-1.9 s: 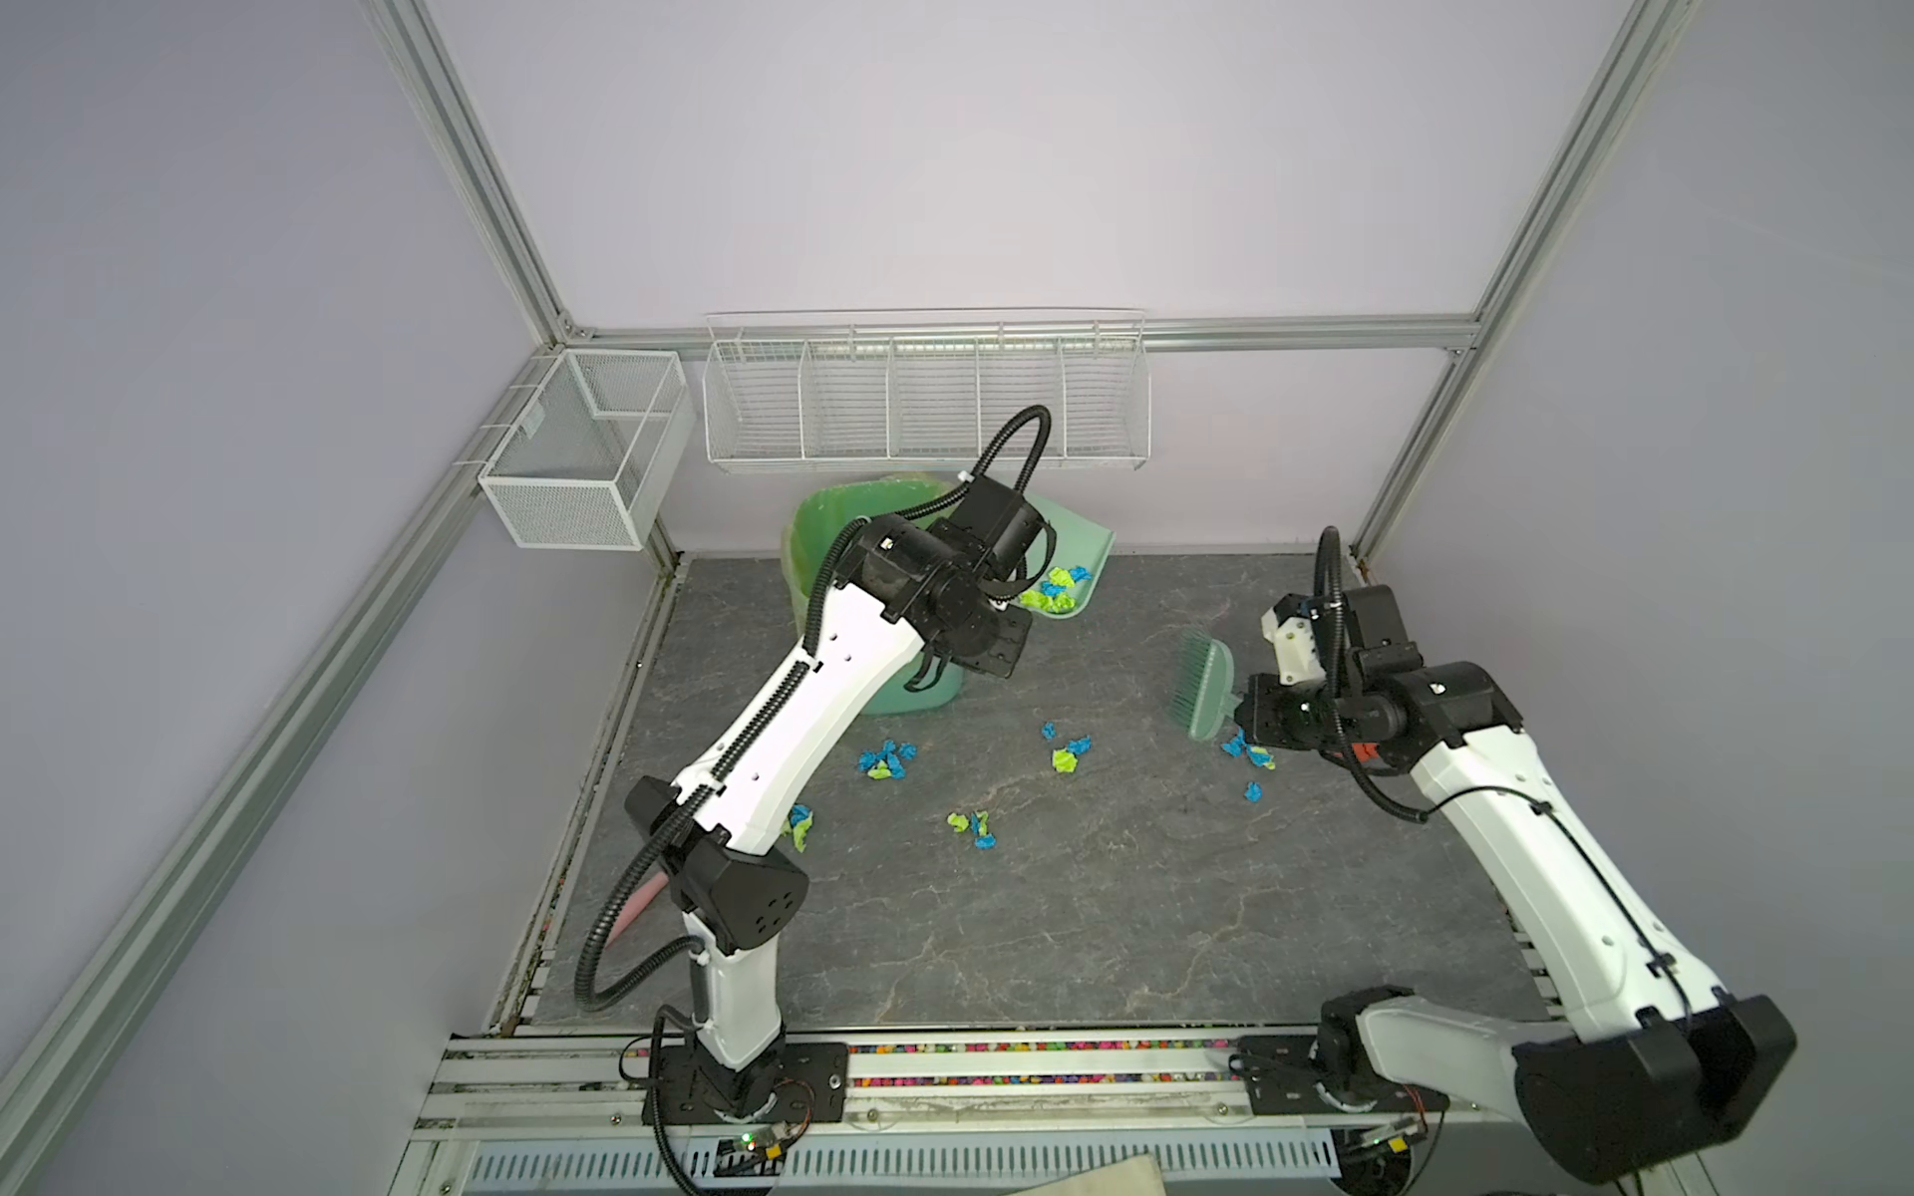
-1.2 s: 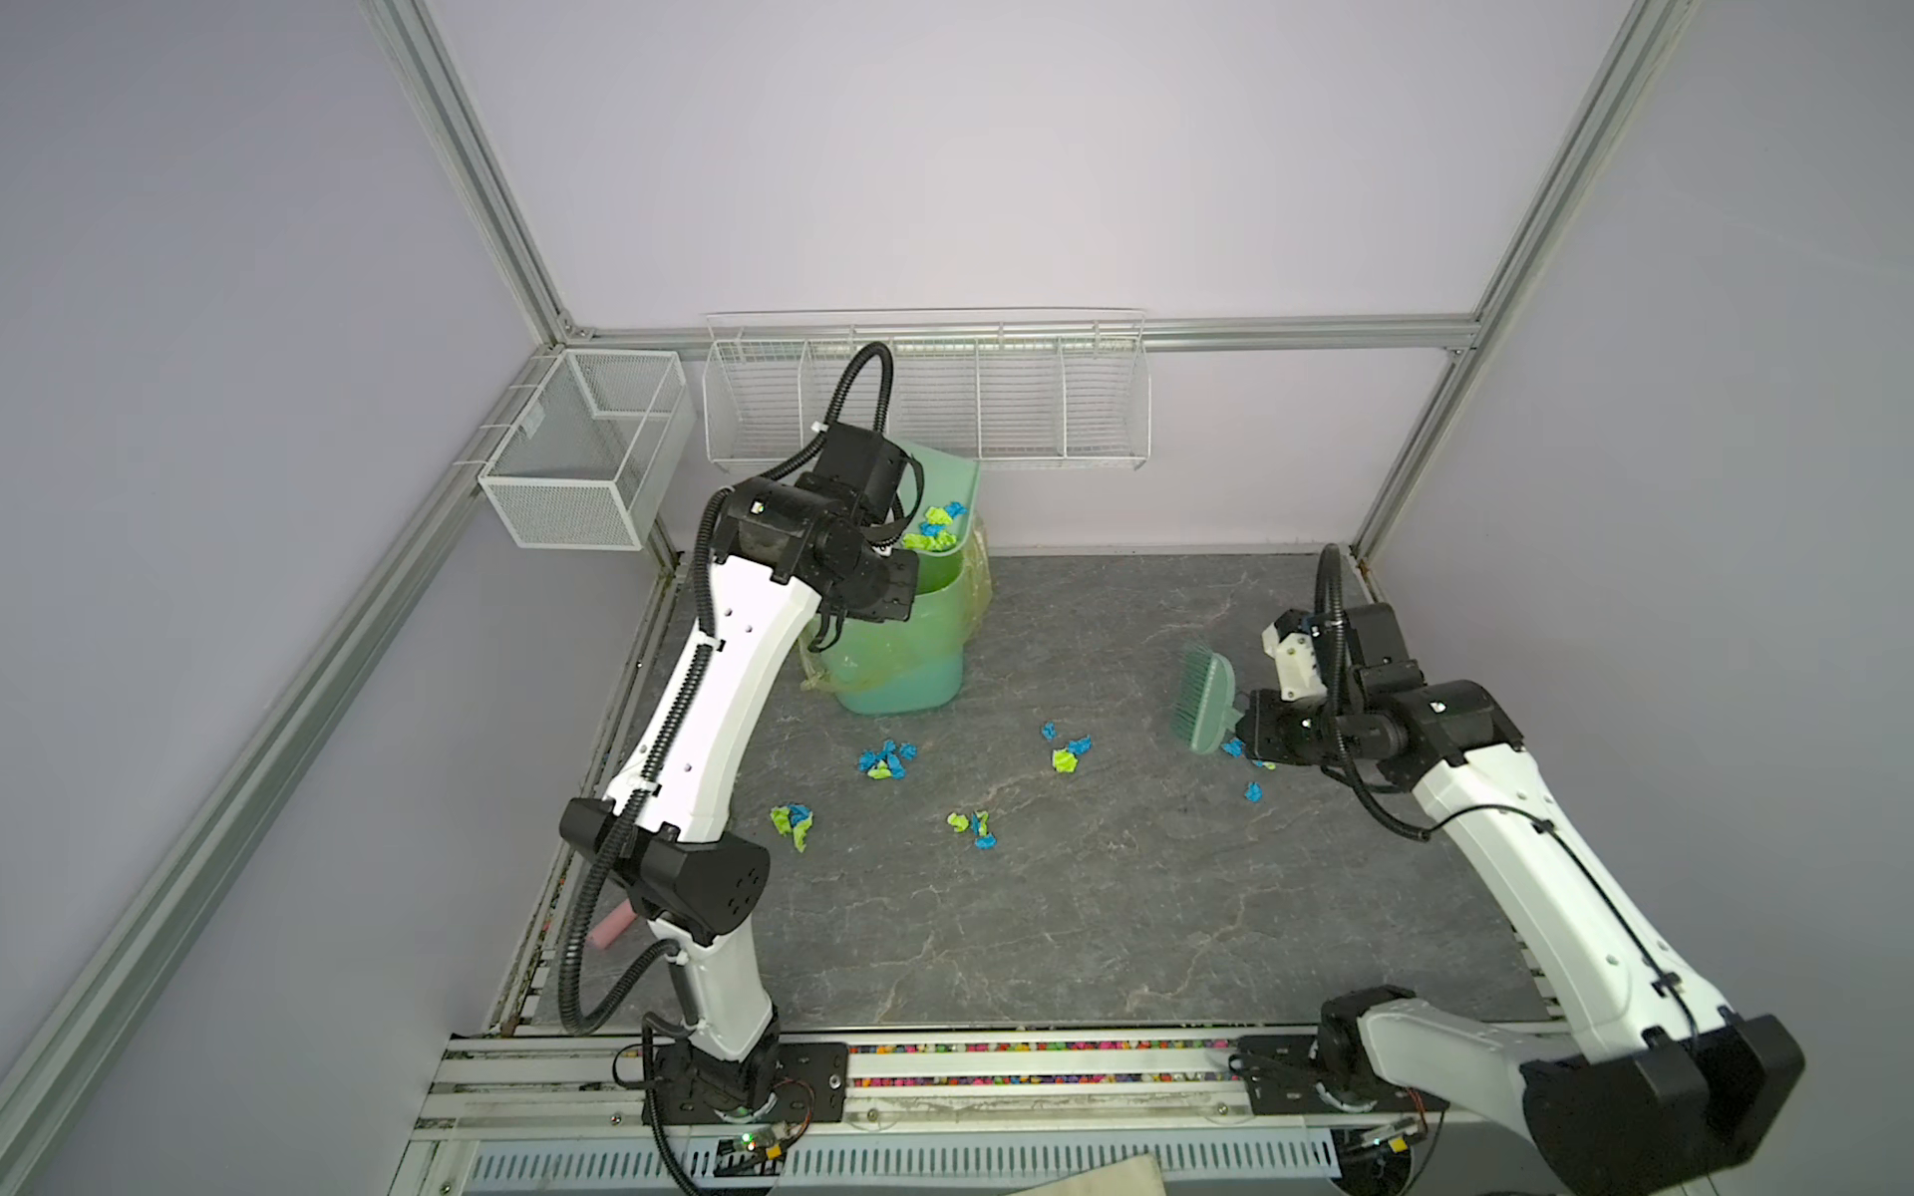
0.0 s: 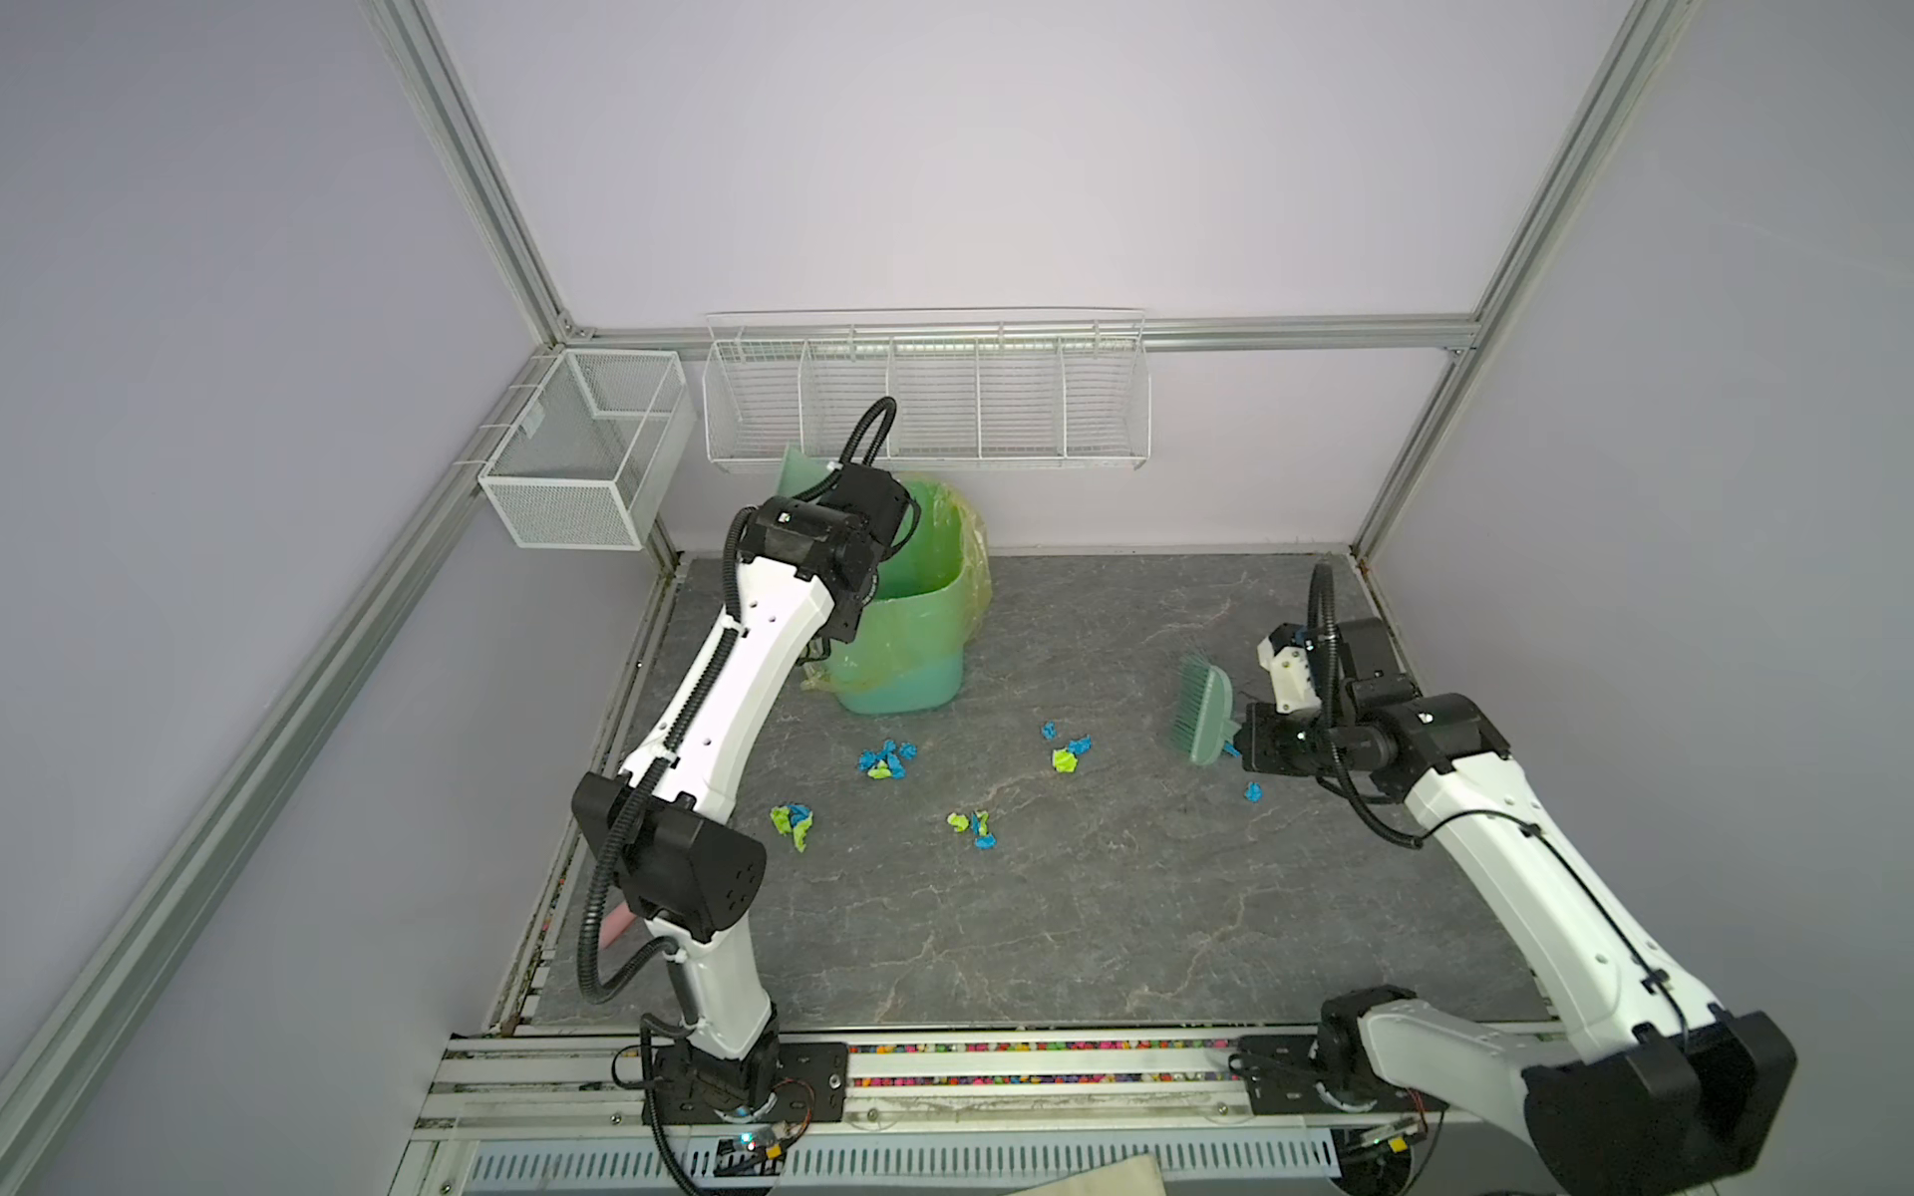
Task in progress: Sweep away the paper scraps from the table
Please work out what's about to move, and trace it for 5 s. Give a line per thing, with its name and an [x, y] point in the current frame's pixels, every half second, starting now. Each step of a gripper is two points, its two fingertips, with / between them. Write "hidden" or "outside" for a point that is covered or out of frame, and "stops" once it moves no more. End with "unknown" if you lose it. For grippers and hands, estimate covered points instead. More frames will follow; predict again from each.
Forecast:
green dustpan: [822, 502] [834, 493] [857, 505] [856, 511] [875, 531] [873, 496] [908, 498] [999, 547] [1106, 640] [1151, 709] [1167, 772]
green hand brush: [1214, 715] [1217, 715] [1220, 712] [1220, 712] [1217, 723] [1214, 724] [1226, 719] [1257, 718] [1301, 727] [1316, 730] [1328, 740]
robot's left gripper: [789, 613]/[791, 614] [791, 593]/[793, 594] [800, 586]/[801, 587] [794, 585]/[794, 587] [812, 602]/[813, 603] [808, 588]/[809, 589] [838, 601]/[840, 602] [917, 650]/[919, 651] [1020, 725]/[1022, 726] [1071, 779]/[1072, 781] [1089, 824]/[1090, 825]
robot's right gripper: [1237, 742]/[1242, 743] [1240, 743]/[1245, 743] [1242, 741]/[1247, 742] [1242, 741]/[1247, 742] [1240, 754]/[1245, 754] [1237, 754]/[1242, 754] [1247, 743]/[1252, 743] [1285, 738]/[1290, 738] [1327, 749]/[1332, 748] [1338, 745]/[1343, 745] [1350, 754]/[1356, 754]

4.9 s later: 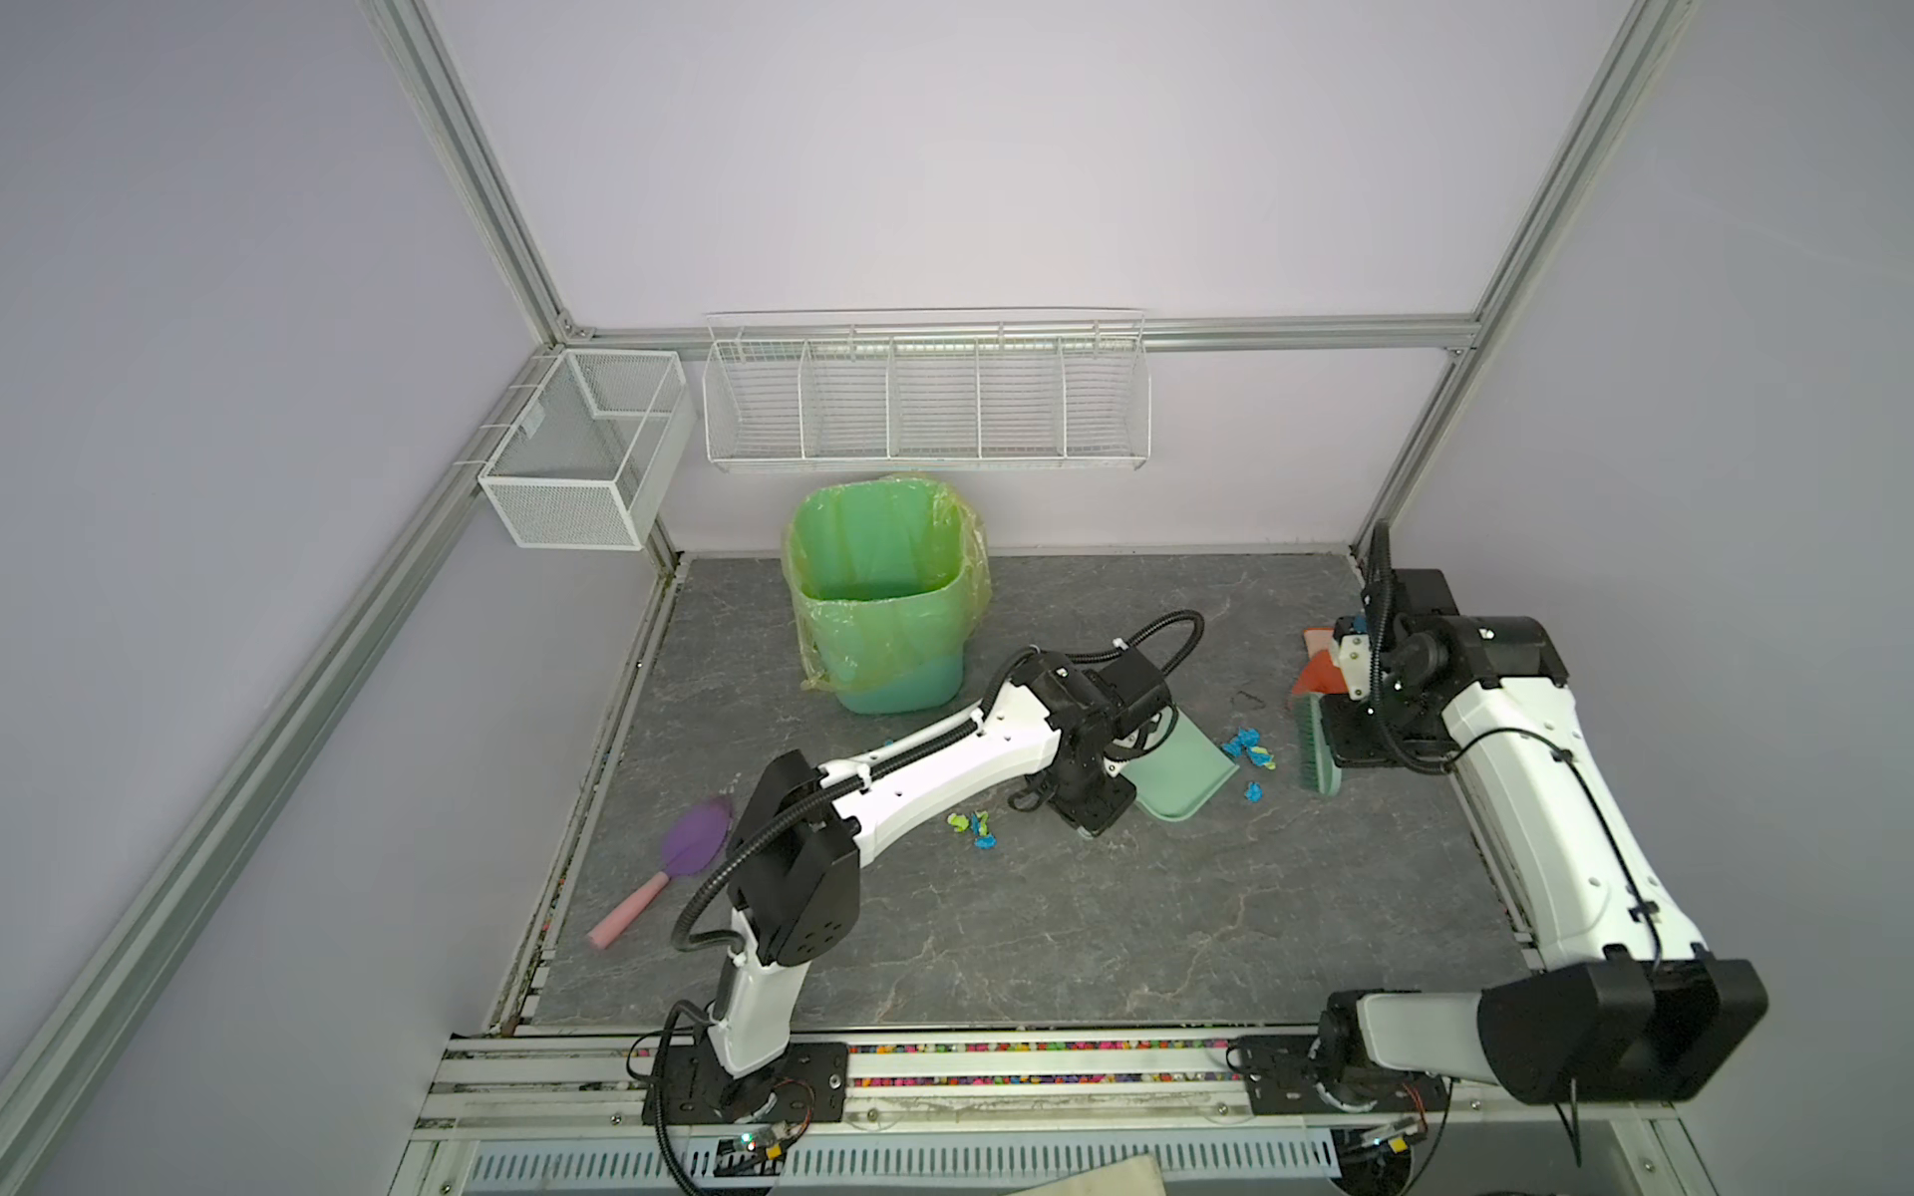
green hand brush: [1328, 739] [1328, 749] [1324, 736] [1313, 728] [1293, 730] [1256, 731] [1240, 697] [1222, 694] [1218, 714] [1253, 719] [1236, 728]
blue paper scraps: [1247, 747] [1247, 747] [1247, 747] [1247, 747] [1240, 742] [1206, 740] [1187, 742] [1181, 747] [1168, 770] [1157, 795] [1157, 794]
robot's right gripper: [1348, 754]/[1353, 754] [1343, 762]/[1349, 761] [1341, 728]/[1347, 728] [1325, 729]/[1330, 728] [1309, 732]/[1314, 732] [1263, 744]/[1268, 743] [1270, 707]/[1275, 707] [1240, 673]/[1245, 673] [1224, 737]/[1229, 736] [1278, 731]/[1283, 730] [1269, 759]/[1274, 758]

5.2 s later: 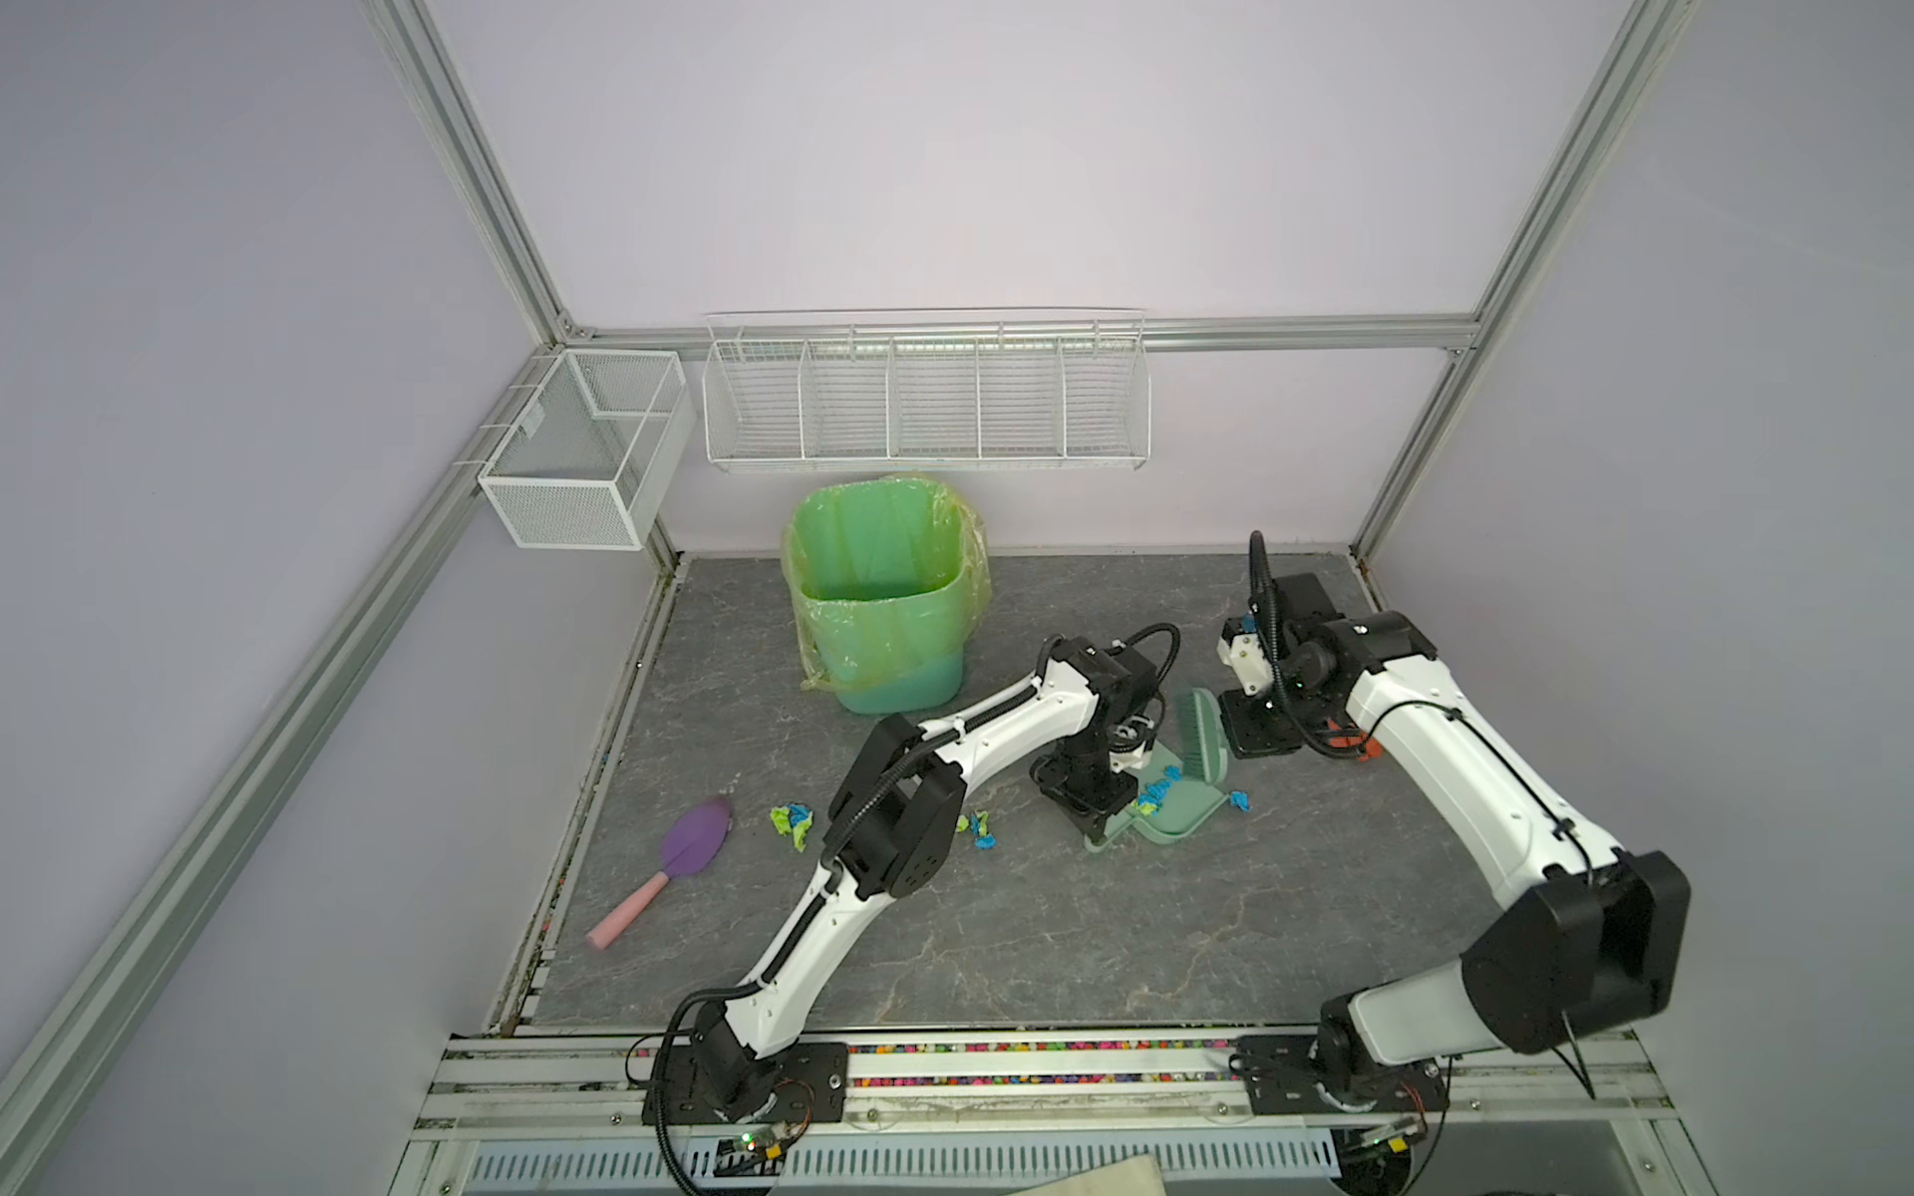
green dustpan: [1163, 795] [1160, 795] [1168, 807] [1175, 819] [1172, 811] [1170, 801] [1153, 797] [1119, 807] [1124, 804] [1133, 801] [1135, 792]
green hand brush: [1217, 733] [1247, 706] [1256, 740] [1265, 774] [1236, 756] [1252, 742] [1259, 742] [1259, 742] [1243, 747] [1221, 740] [1215, 709]
blue paper scraps: [1157, 792] [1151, 798] [1157, 809] [1163, 819] [1160, 812] [1159, 806] [1145, 802] [1113, 810] [1117, 807] [1125, 803] [1130, 790]
small blue paper scrap: [1238, 798] [1238, 798] [1234, 800] [1229, 801] hidden hidden hidden [1202, 792] [1200, 792] [1180, 790] [1139, 775]
robot's left gripper: [1096, 839]/[1098, 840] [1095, 840]/[1096, 841] [1084, 861]/[1086, 863] [1102, 859]/[1103, 860] [1105, 849]/[1106, 850] [1093, 854]/[1095, 855] [1078, 846]/[1079, 847] [1047, 845]/[1048, 846] [1053, 840]/[1054, 841] stops
robot's right gripper: [1235, 744]/[1239, 744] [1271, 725]/[1276, 725] [1323, 762]/[1329, 762] [1280, 784]/[1285, 783] [1261, 766]/[1265, 766] [1281, 760]/[1286, 759] [1279, 752]/[1284, 751] [1278, 754]/[1283, 753] [1263, 754]/[1267, 753] [1229, 754]/[1234, 754] [1240, 728]/[1245, 727]

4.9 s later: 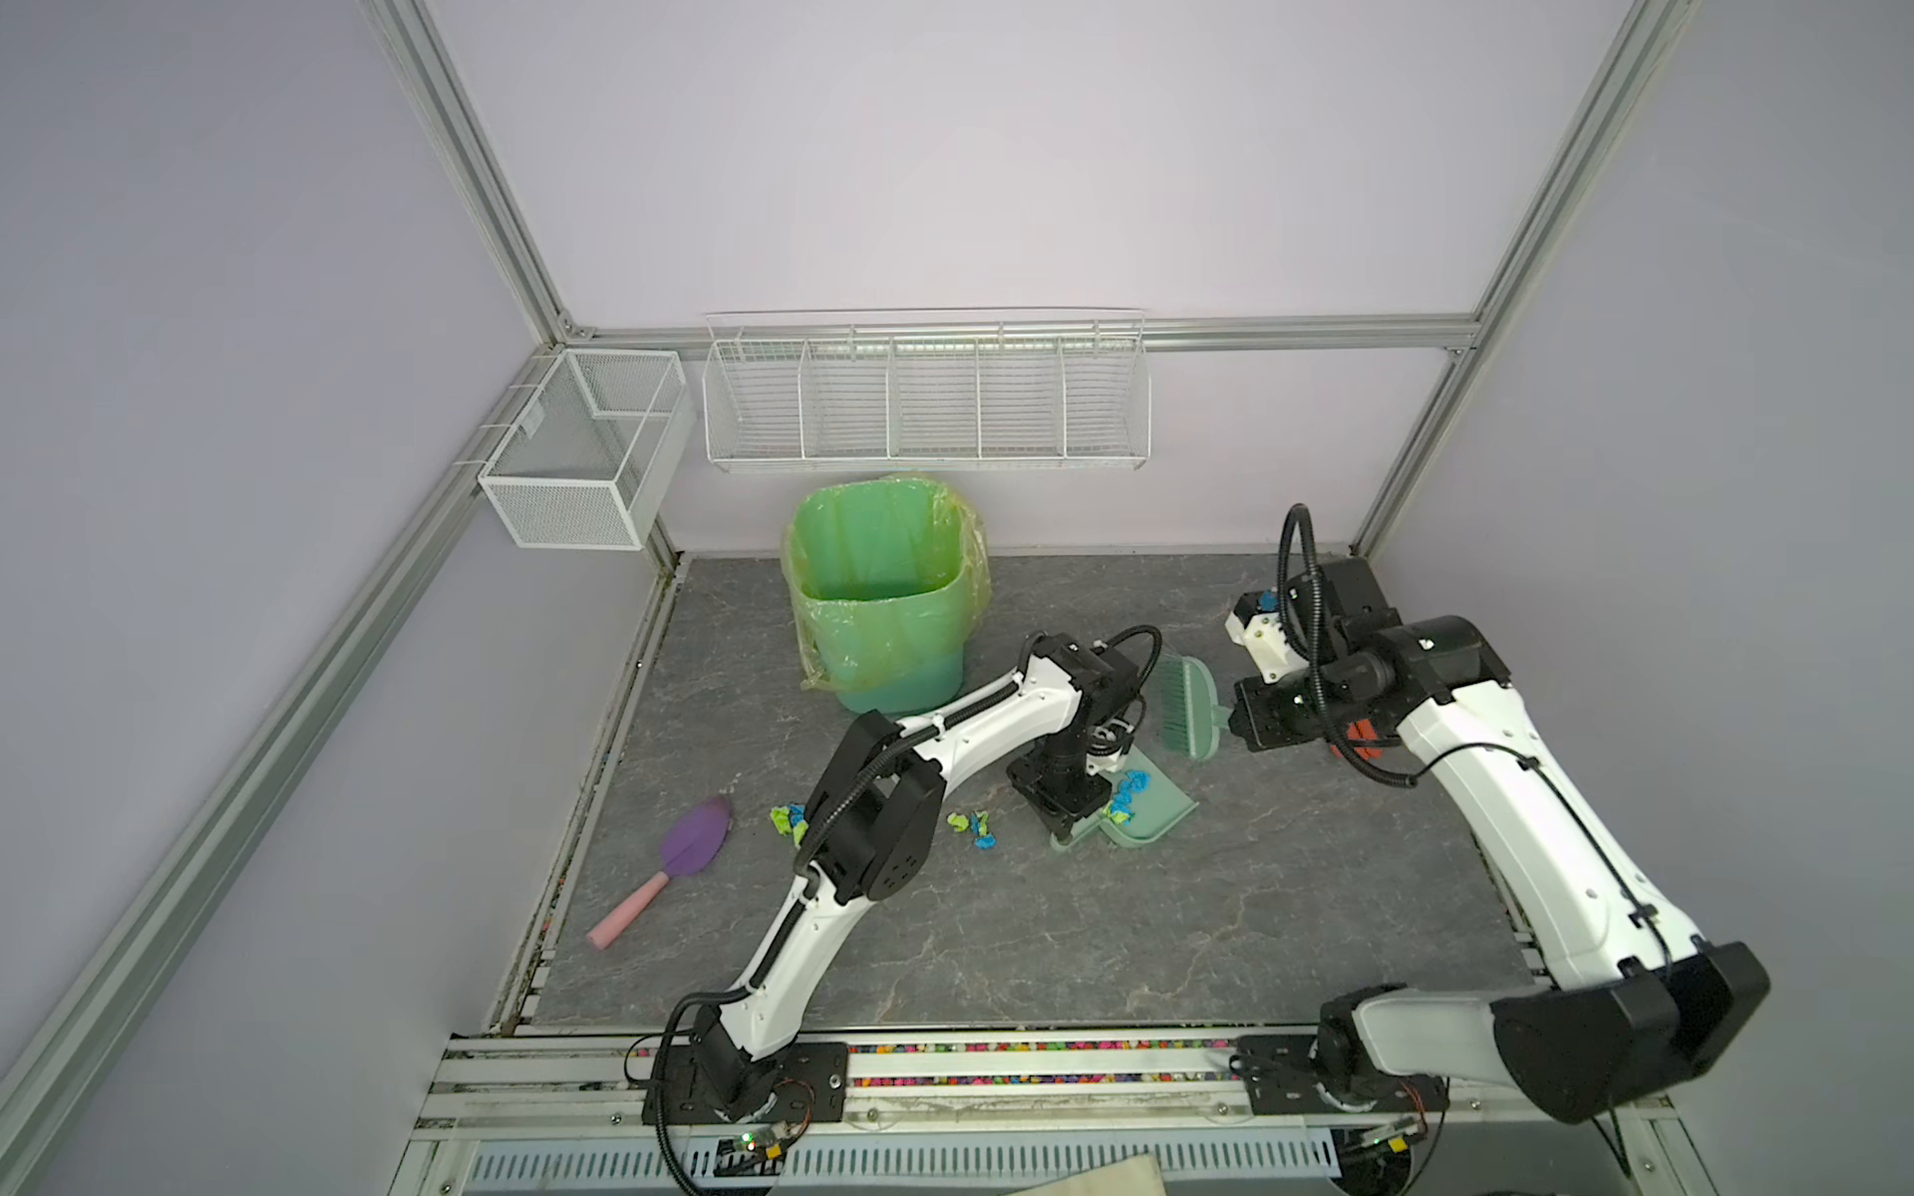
green dustpan: [1133, 798] [1141, 768] [1152, 707] [1140, 648] [1117, 596] [1086, 559] [987, 493] [903, 496] [831, 478] [870, 520] [869, 499]
green hand brush: [1199, 709] [1277, 709] [1304, 711] [1297, 728] [1281, 733] [1274, 727] [1268, 727] [1262, 727] [1256, 724] stops
blue paper scraps: [1128, 795] [1137, 768] [1147, 710] [1136, 661] [1117, 618] [1086, 586] [990, 523] hidden hidden hidden hidden
small blue paper scrap: [1137, 780] [1146, 753] [1156, 692] [1150, 650] [1132, 617] [1101, 583] [1005, 520] hidden hidden hidden hidden
robot's left gripper: [1062, 836]/[1063, 837] [1072, 812]/[1074, 813] [1080, 762]/[1082, 763] [1064, 709]/[1065, 710] [1039, 670]/[1041, 672] [1009, 636]/[1011, 637] [923, 590]/[925, 591] [854, 600]/[856, 600] [787, 574]/[789, 575] [813, 584]/[814, 585] [815, 578]/[815, 579]
robot's right gripper: [1234, 726]/[1239, 725] [1304, 736]/[1310, 735] [1331, 742]/[1336, 741] [1318, 762]/[1323, 761] [1302, 759]/[1308, 759] [1295, 755]/[1300, 755] [1291, 754]/[1296, 754] [1285, 756]/[1290, 756] [1278, 753]/[1283, 753] stops

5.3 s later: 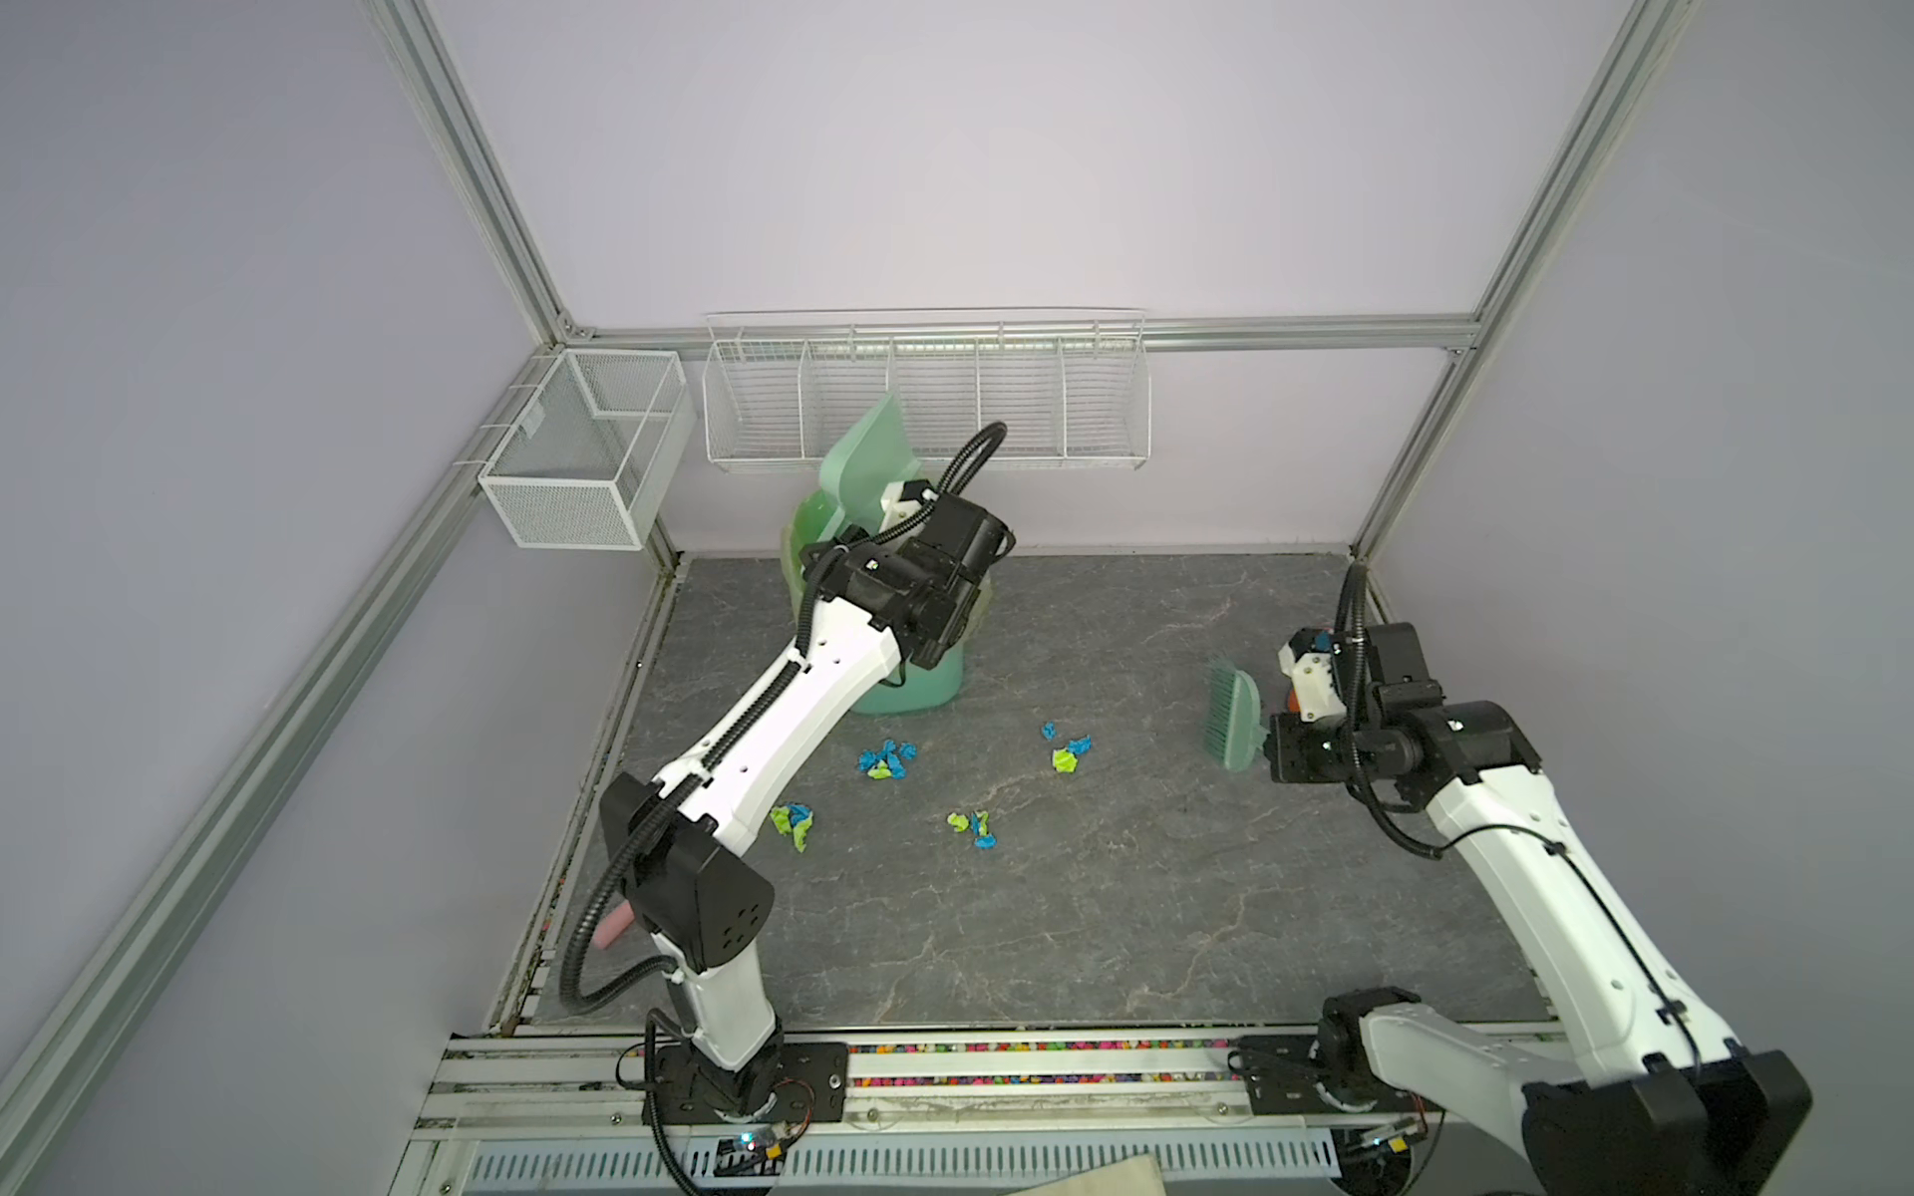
green dustpan: [867, 472] [895, 478] [1006, 571] [1047, 692] [1040, 769] [1043, 799] [1052, 821] [1062, 825] [1064, 812] stops
green hand brush: [1244, 721] [1236, 712] [1239, 705] [1241, 701] [1221, 694] [1177, 679] [1133, 664] [1113, 669] [1089, 687] [1091, 722] [1080, 676]
green and blue paper scraps: [1065, 750] [1065, 750] [1065, 750] hidden hidden hidden [1065, 750] [1065, 750] [1067, 758] [1077, 789] [1077, 789]
robot's left gripper: [809, 553]/[810, 554] [847, 590]/[849, 591] [924, 665]/[926, 666] [1004, 779]/[1006, 779] [996, 843]/[998, 843] [994, 874]/[996, 875] [1004, 894]/[1006, 894] [1016, 890]/[1018, 891] [1023, 875]/[1025, 875] stops
robot's right gripper: [1267, 749]/[1272, 750] [1259, 743]/[1264, 743] [1258, 731]/[1263, 731] [1265, 728]/[1270, 728] [1247, 710]/[1252, 709] [1193, 696]/[1198, 694] [1157, 681]/[1160, 678] [1138, 669]/[1142, 666] [1115, 696]/[1118, 693] [1128, 741]/[1131, 737] [1104, 680]/[1107, 678]

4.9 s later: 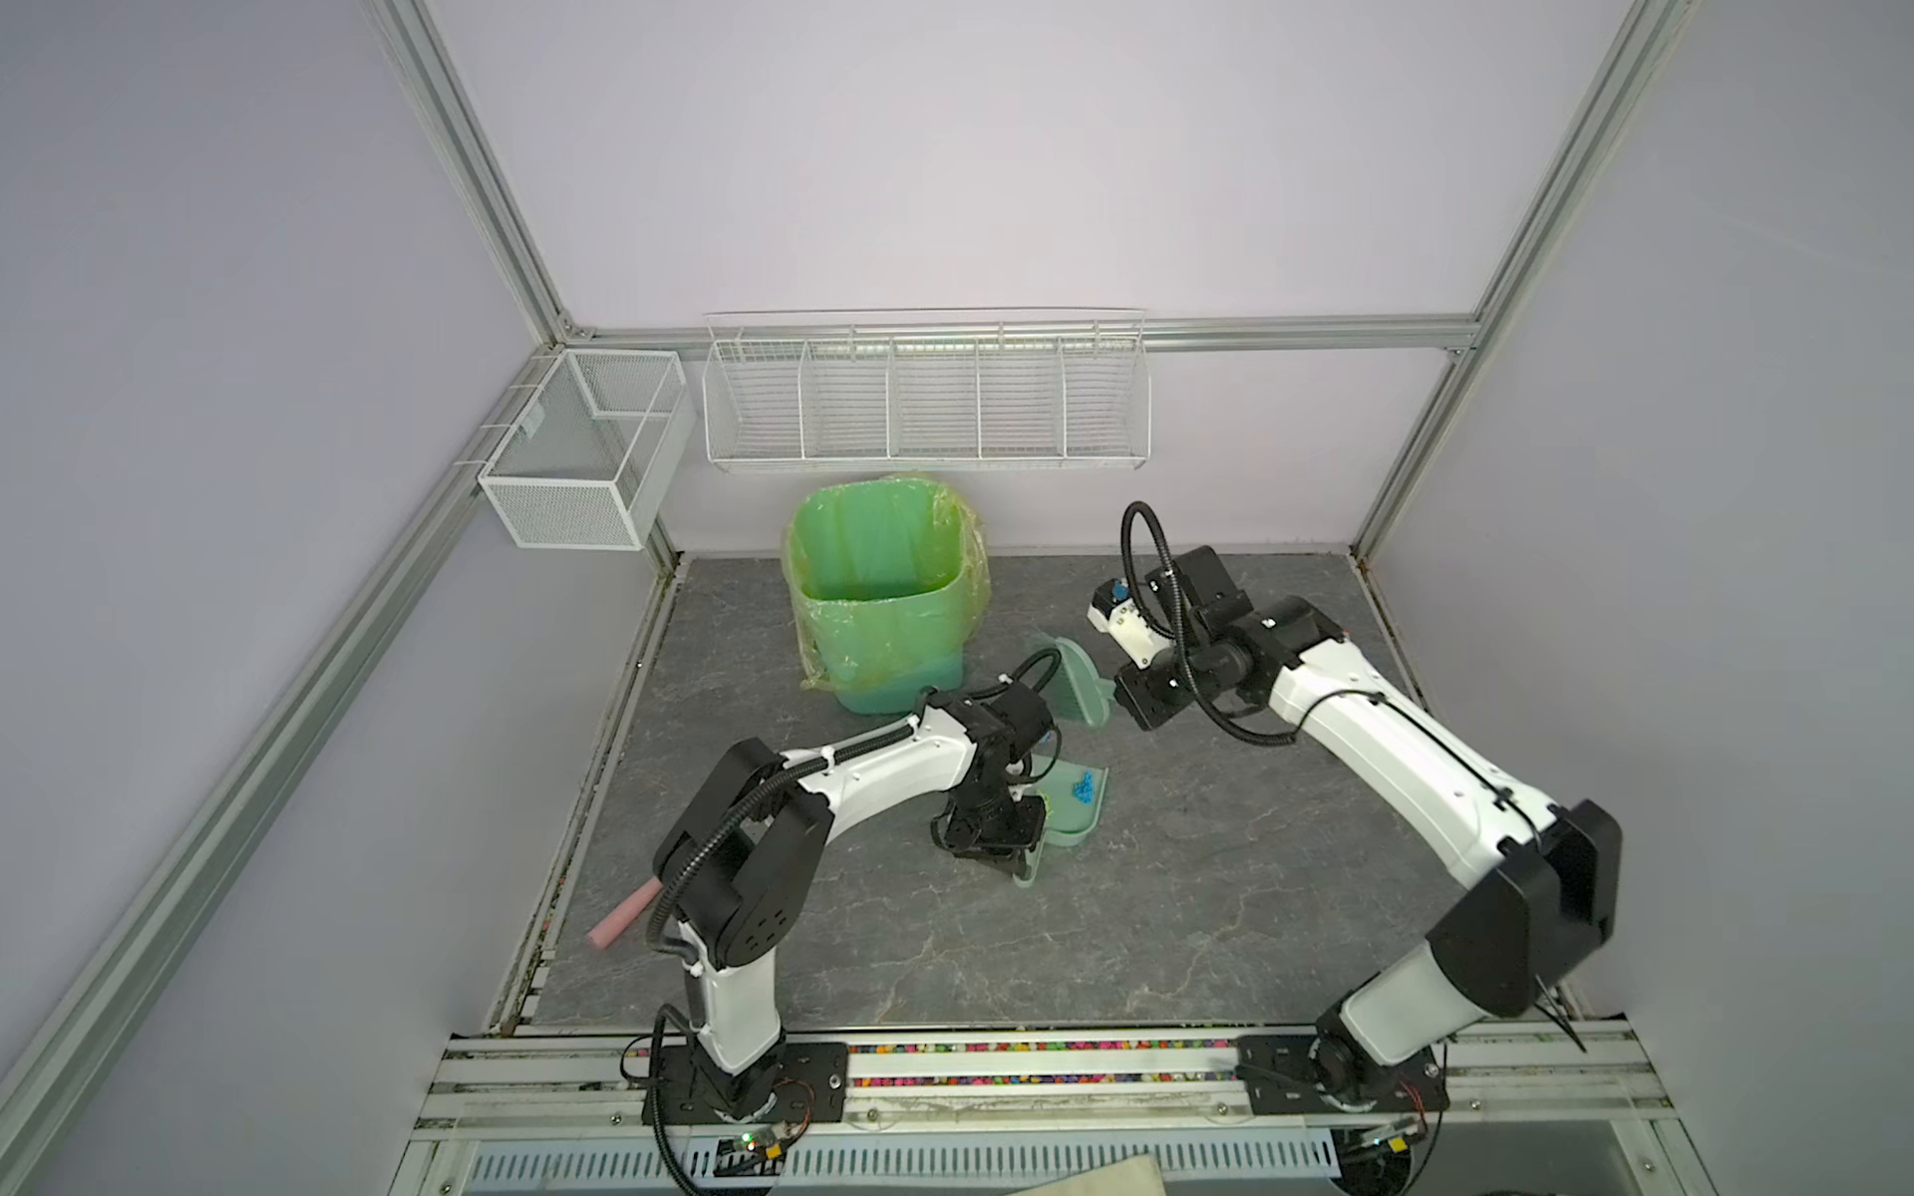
green dustpan: [1062, 804] [1062, 803] [1062, 798] [1058, 793] [1059, 777] [1068, 742] [1077, 706] [1085, 669] [1074, 621] [1049, 590] [1017, 547]
green hand brush: [1088, 682] [1066, 680] [1088, 730] [1108, 713] [1133, 707] [1166, 718] [1199, 730] [1196, 746] [1190, 754] stops
green and blue paper scraps: [1077, 789] [1075, 791] [1071, 795] [1065, 790] [1064, 778] [1072, 754] [1080, 730] [1088, 699] [1077, 651] [1052, 620] [1020, 580]
robot's left gripper: [1018, 873]/[1020, 873] [1020, 869]/[1022, 869] [1019, 866]/[1021, 866] [1019, 863]/[1020, 864] [1005, 845]/[1007, 845] [1007, 814]/[1009, 815] [1014, 778]/[1016, 778] [1021, 750]/[1022, 751] [1010, 703]/[1012, 703] [985, 678]/[987, 679] [950, 640]/[953, 640]
robot's right gripper: [1118, 698]/[1122, 695] [1088, 684]/[1092, 681] [1119, 745]/[1123, 742] [1148, 724]/[1152, 721] [1160, 721]/[1164, 718] [1213, 726]/[1218, 723] [1226, 752]/[1231, 750] [1220, 764]/[1225, 762] stops

